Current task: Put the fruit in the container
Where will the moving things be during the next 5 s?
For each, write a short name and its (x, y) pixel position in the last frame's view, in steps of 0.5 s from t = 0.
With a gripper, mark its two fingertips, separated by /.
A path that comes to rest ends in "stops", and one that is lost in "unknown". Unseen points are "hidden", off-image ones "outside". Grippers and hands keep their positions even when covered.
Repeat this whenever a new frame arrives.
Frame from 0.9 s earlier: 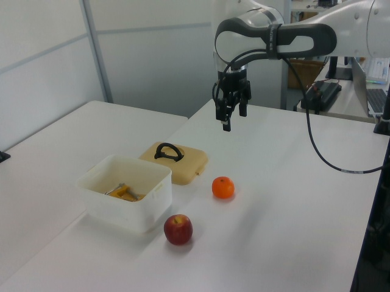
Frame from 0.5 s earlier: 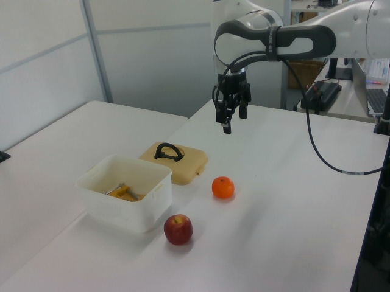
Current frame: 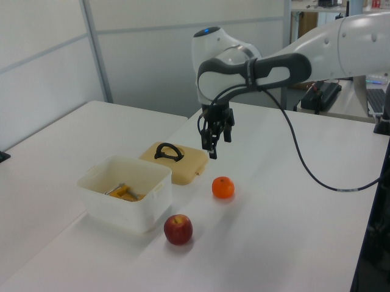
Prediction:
orange: (223, 188) (223, 188) (223, 188) (223, 188) (223, 188) (222, 179) (210, 153) (162, 158) (131, 194) (122, 205) (122, 205)
gripper: (228, 142)/(214, 157) (214, 168)/(201, 184) (215, 180)/(202, 197) (220, 175)/(206, 193) (228, 176)/(216, 194) (228, 178)/(218, 193) (221, 144)/(208, 155) (172, 155)/(152, 161) (152, 165)/(124, 172) (185, 170)/(164, 187) (192, 210)/(175, 231)

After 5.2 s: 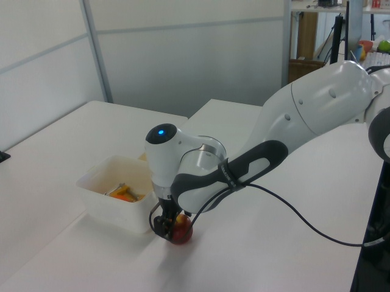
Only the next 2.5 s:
red apple: (179, 229) (172, 228) (154, 171) (146, 171) (152, 190) (152, 190)
gripper: (187, 216)/(168, 238) (180, 217)/(162, 235) (164, 162)/(142, 174) (159, 165)/(134, 171) (157, 162)/(129, 168) (192, 154)/(171, 169)

